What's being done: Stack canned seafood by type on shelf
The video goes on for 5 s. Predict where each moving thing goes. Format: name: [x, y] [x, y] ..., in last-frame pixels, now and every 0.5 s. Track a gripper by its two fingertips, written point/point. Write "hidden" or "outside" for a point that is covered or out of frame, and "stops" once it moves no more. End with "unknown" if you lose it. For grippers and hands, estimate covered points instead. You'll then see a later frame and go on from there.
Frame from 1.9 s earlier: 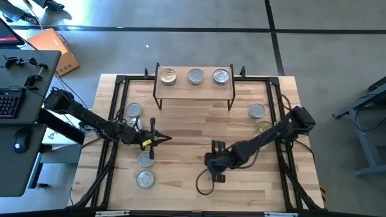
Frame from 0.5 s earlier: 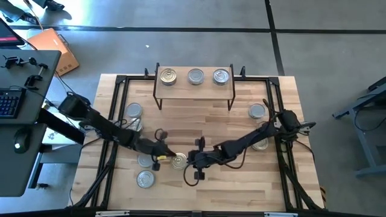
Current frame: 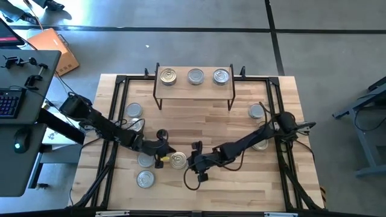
gold-lid can: [178, 160] [177, 158] [176, 157] [175, 157] [173, 157] [173, 157] [174, 152] [175, 148] [175, 146] stops
robot's left gripper: [176, 152]/[176, 152] [175, 154]/[175, 154] [176, 148]/[176, 148] [174, 147]/[174, 147] [175, 146]/[175, 146] [169, 154]/[169, 154] [170, 145]/[170, 145] [172, 143]/[172, 143] [171, 141]/[171, 141] [171, 139]/[171, 139] [170, 137]/[170, 137]
robot's right gripper: [188, 167]/[187, 160] [186, 168]/[185, 160] [185, 167]/[183, 160] [182, 161]/[179, 152] [180, 160]/[177, 149] [181, 162]/[178, 152] [182, 164]/[178, 154] [181, 163]/[177, 153] [181, 160]/[178, 151] [180, 154]/[177, 146] [179, 150]/[175, 142]

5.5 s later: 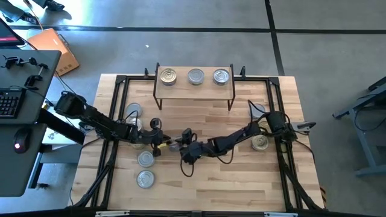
gold-lid can: [175, 143] [172, 133] [168, 111] [168, 91] [168, 91] stops
robot's left gripper: [171, 139]/[171, 139] [160, 138]/[160, 138] [155, 135]/[155, 135] [155, 135]/[155, 135] [155, 135]/[155, 135] [155, 135]/[155, 135] [155, 135]/[155, 135] [155, 135]/[155, 135] [154, 138]/[154, 138] [154, 150]/[154, 150] [150, 158]/[150, 158]
robot's right gripper: [177, 147]/[175, 141] [174, 126]/[174, 120] [170, 106]/[169, 99] [170, 95]/[170, 89] [172, 100]/[171, 90] [170, 100]/[170, 89] [169, 97]/[171, 86] [167, 101]/[168, 90] [170, 138]/[168, 128] [173, 158]/[172, 149] [173, 157]/[173, 149]

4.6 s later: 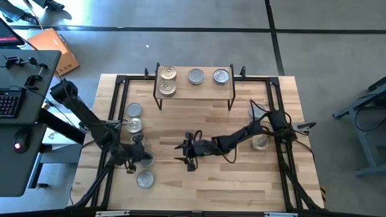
plain silver can: [145, 159] [149, 159] [165, 156] [164, 154] [164, 152] [165, 149] [166, 146] [166, 145] stops
robot's left gripper: [151, 158]/[151, 158] [152, 158]/[152, 158] [175, 149]/[175, 149] [165, 147]/[165, 147] [162, 144]/[162, 144] [162, 141]/[162, 141] [162, 139]/[162, 139] [163, 139]/[163, 139] stops
robot's right gripper: [174, 157]/[174, 149] [172, 158]/[172, 150] [173, 157]/[174, 148] [176, 159]/[176, 150] [176, 159]/[176, 150] [172, 160]/[171, 151] [172, 157]/[170, 146] [172, 156]/[168, 147] [171, 154]/[168, 144] [170, 151]/[167, 142] [168, 147]/[166, 140]

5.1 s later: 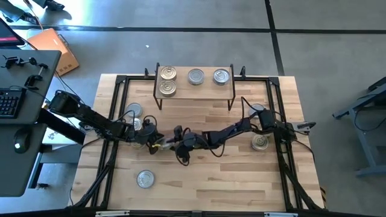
plain silver can: [167, 143] [173, 142] [193, 107] [194, 95] [194, 92] [194, 91] stops
robot's right gripper: [168, 147]/[167, 142] [175, 146]/[174, 142] [193, 112]/[193, 107] [195, 98]/[195, 94] [194, 101]/[195, 93] [199, 95]/[201, 87] [199, 96]/[202, 87] [207, 118]/[208, 108] [224, 143]/[225, 135] [246, 143]/[248, 139] [262, 124]/[263, 123]

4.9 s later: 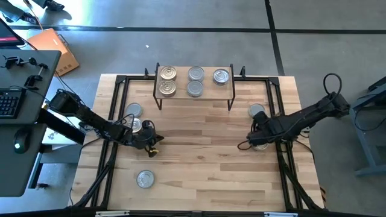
silver pull-tab can: [145, 179] [145, 179] [145, 179] [145, 179] [145, 179] [150, 177] [175, 165] [184, 161] [186, 159] [186, 158] [189, 150]
robot's left gripper: [164, 138]/[164, 138] [164, 138]/[164, 138] [164, 139]/[164, 139] [161, 148]/[161, 148] [142, 171]/[142, 171] [148, 173]/[148, 173] [174, 160]/[174, 160] [184, 156]/[184, 156] [186, 152]/[186, 152] [185, 150]/[185, 150] [184, 147]/[184, 147]
robot's right gripper: [262, 126]/[264, 125] [261, 118]/[261, 118] [257, 119]/[257, 119] [238, 129]/[238, 129] [211, 138]/[211, 138] [195, 149]/[195, 149] [192, 153]/[192, 153] [197, 162]/[197, 155] [195, 167]/[194, 159] stops

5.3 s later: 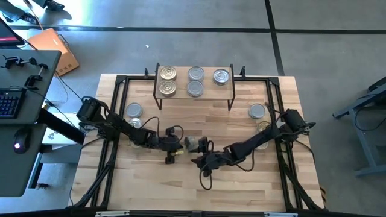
silver pull-tab can: [192, 144] [194, 135] [189, 138] [190, 143] [190, 146] [189, 148] [187, 150] [179, 154] [173, 158] [179, 156] [186, 151]
robot's left gripper: [183, 147]/[183, 147] [183, 147]/[183, 147] [184, 146]/[184, 146] [185, 139]/[185, 139] [184, 141]/[184, 141] [184, 141]/[184, 141] [185, 142]/[185, 142] [182, 141]/[182, 141] [159, 156]/[159, 156] [171, 155]/[171, 155] [179, 141]/[179, 142]
robot's right gripper: [191, 160]/[190, 152] [198, 146]/[198, 138] [193, 145]/[193, 138] [192, 161]/[190, 153] [196, 158]/[196, 150] [201, 150]/[203, 141] [191, 156]/[191, 142] [189, 155]/[190, 142] [186, 160]/[185, 147] [184, 162]/[183, 149] [190, 156]/[194, 144]

